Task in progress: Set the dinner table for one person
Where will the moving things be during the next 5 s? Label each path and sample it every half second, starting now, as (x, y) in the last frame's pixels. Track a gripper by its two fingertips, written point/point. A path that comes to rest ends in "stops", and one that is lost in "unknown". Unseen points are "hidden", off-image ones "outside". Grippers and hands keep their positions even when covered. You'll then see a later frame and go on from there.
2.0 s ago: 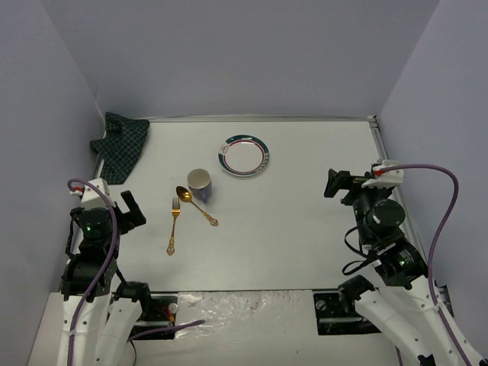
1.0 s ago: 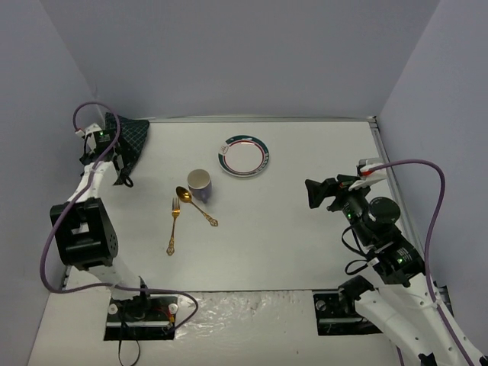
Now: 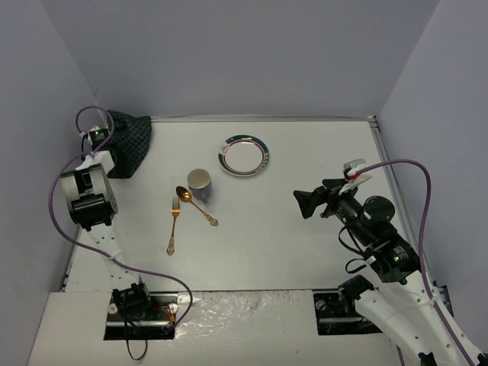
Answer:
dark green checked cloth: (124, 143) (119, 136) (166, 128) (291, 199) (287, 239) (287, 239) (287, 237) (288, 232) (294, 220) (297, 206) (308, 192)
robot's left gripper: (124, 162)/(124, 162) (96, 100)/(96, 100) (196, 86)/(196, 86) (267, 174)/(267, 174) (244, 196)/(254, 198) (231, 189)/(251, 194) (210, 211)/(230, 216) (206, 214)/(226, 219) (207, 215)/(227, 220) (220, 202)/(239, 208) (221, 179)/(239, 190)
robot's right gripper: (295, 190)/(321, 180) (299, 192)/(325, 181) (307, 188)/(334, 178) (322, 187)/(351, 184) (307, 200)/(334, 207) (303, 215)/(326, 221) (280, 204)/(303, 204) (280, 197)/(301, 196) (298, 188)/(299, 188) (310, 172)/(310, 172) (324, 156)/(324, 156)

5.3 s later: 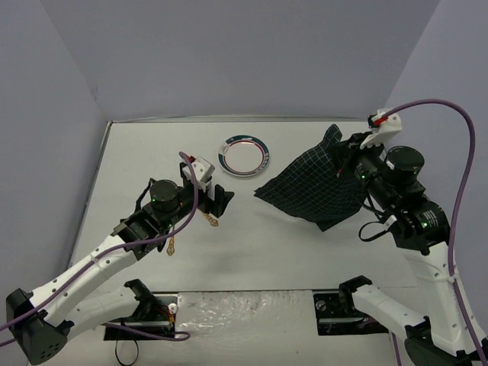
dark green checked cloth: (316, 183) (302, 208) (295, 223) (294, 222) (296, 213) (296, 213) (298, 208) (302, 202) stops
robot's left gripper: (213, 177)/(232, 191) (196, 178)/(217, 191) (205, 189)/(225, 198) (212, 190)/(231, 198) (232, 191)/(250, 197) (248, 206)/(256, 209) (251, 205)/(257, 206) (255, 200)/(261, 200) (256, 200)/(264, 200) (261, 194)/(274, 195) (276, 215)/(284, 218)
robot's right gripper: (330, 145)/(330, 145) (326, 148)/(326, 148) (304, 180)/(304, 180) (304, 156)/(310, 156) (338, 164)/(354, 169) (356, 188)/(367, 196) (359, 190)/(359, 190) (362, 176)/(362, 176) (359, 166)/(365, 170) (310, 150)/(320, 151) (295, 161)/(305, 160)

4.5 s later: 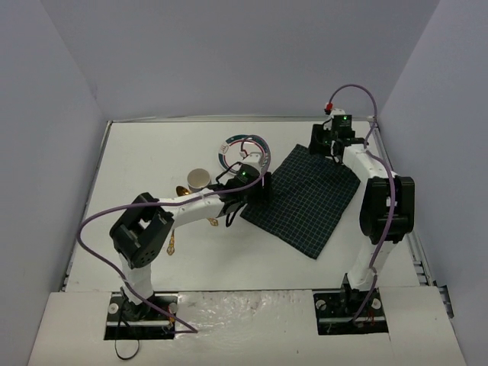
robot's left gripper: (259, 194)/(272, 196) (277, 213)/(285, 216) (276, 220)/(282, 222) (276, 219)/(282, 221) (273, 217)/(284, 220) (270, 190)/(288, 196) (260, 202)/(268, 204) (260, 208)/(262, 209) stops
robot's right gripper: (312, 150)/(323, 151) (295, 161)/(305, 160) (294, 159)/(303, 157) (292, 153)/(302, 152) (297, 138)/(312, 137) (342, 133)/(364, 140) (322, 156)/(326, 158) (306, 169)/(306, 169) (304, 170)/(304, 170) (317, 159)/(317, 159) (321, 151)/(321, 151)

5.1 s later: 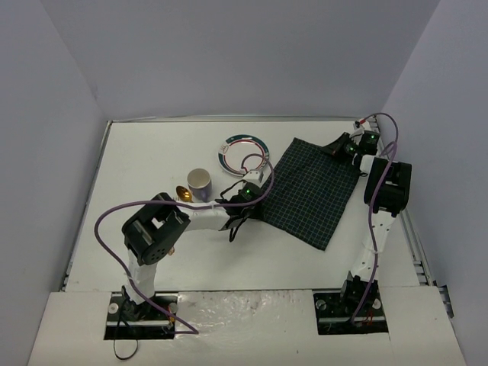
white plate with green and red rim: (244, 156) (244, 156) (244, 156) (244, 156) (244, 156) (244, 156) (242, 154) (236, 152) (285, 140) (308, 169) (310, 181)
robot's left gripper: (262, 209)/(262, 209) (261, 207)/(267, 208) (251, 180)/(270, 184) (168, 160)/(197, 157) (127, 186)/(155, 179) (120, 188)/(149, 180) stops
robot's right gripper: (323, 150)/(323, 150) (336, 122)/(342, 125) (316, 137)/(338, 139) (302, 154)/(324, 155) (270, 153)/(286, 159) (260, 155)/(271, 162) (257, 155)/(264, 160) (254, 155)/(254, 155) (304, 150)/(304, 150) (332, 187)/(332, 187) (333, 194)/(333, 194)

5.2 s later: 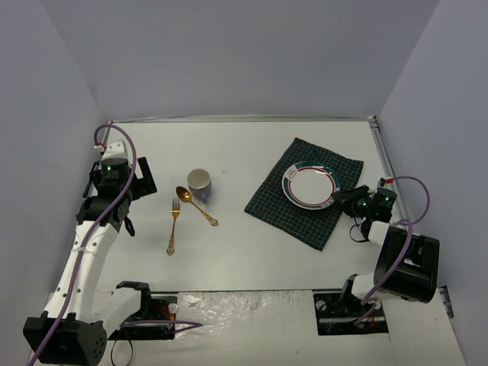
lavender mug: (200, 185) (200, 185) (200, 185) (200, 185) (200, 185) (200, 185) (200, 185) (201, 184) (203, 182) (209, 182) (215, 183)
robot's left gripper: (119, 190)/(148, 181) (120, 190)/(148, 182) (120, 190)/(149, 182) (121, 189)/(150, 181) (127, 188)/(155, 181) (131, 188)/(158, 181) (170, 162)/(194, 165) (184, 169)/(199, 174) (194, 175)/(195, 176) (198, 178)/(198, 178) (205, 181)/(205, 181)
robot's right gripper: (334, 195)/(334, 195) (335, 194)/(335, 194) (334, 198)/(334, 199) (343, 183)/(355, 197) (297, 164)/(320, 167) (232, 194)/(255, 184) (235, 200)/(257, 190) (245, 204)/(268, 193) (247, 207)/(269, 196) (245, 209)/(266, 198) (231, 209)/(248, 196)

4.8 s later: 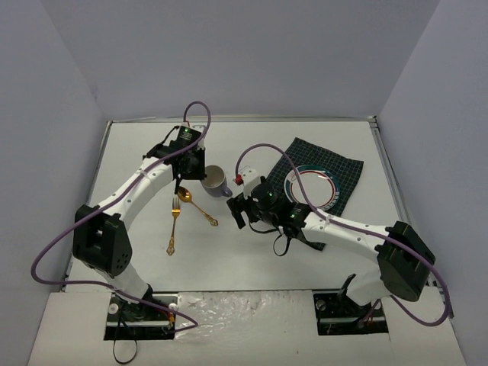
lavender mug: (214, 181) (217, 188) (217, 189) (227, 184) (257, 170) (293, 142) (299, 132) (303, 132) (303, 135) stops
robot's left gripper: (203, 177)/(203, 177) (207, 184)/(207, 184) (208, 185)/(208, 185) (199, 178)/(207, 178) (163, 161)/(182, 159) (140, 186)/(167, 182) (130, 191)/(157, 185) stops
robot's right gripper: (236, 212)/(254, 199) (225, 202)/(238, 191) (229, 198)/(232, 195) (234, 200)/(235, 199) (269, 173)/(271, 172) (308, 138)/(309, 136) (308, 136)/(309, 135) (313, 139)/(314, 138) (312, 138)/(313, 137) (312, 141)/(313, 140) (312, 141)/(318, 135)

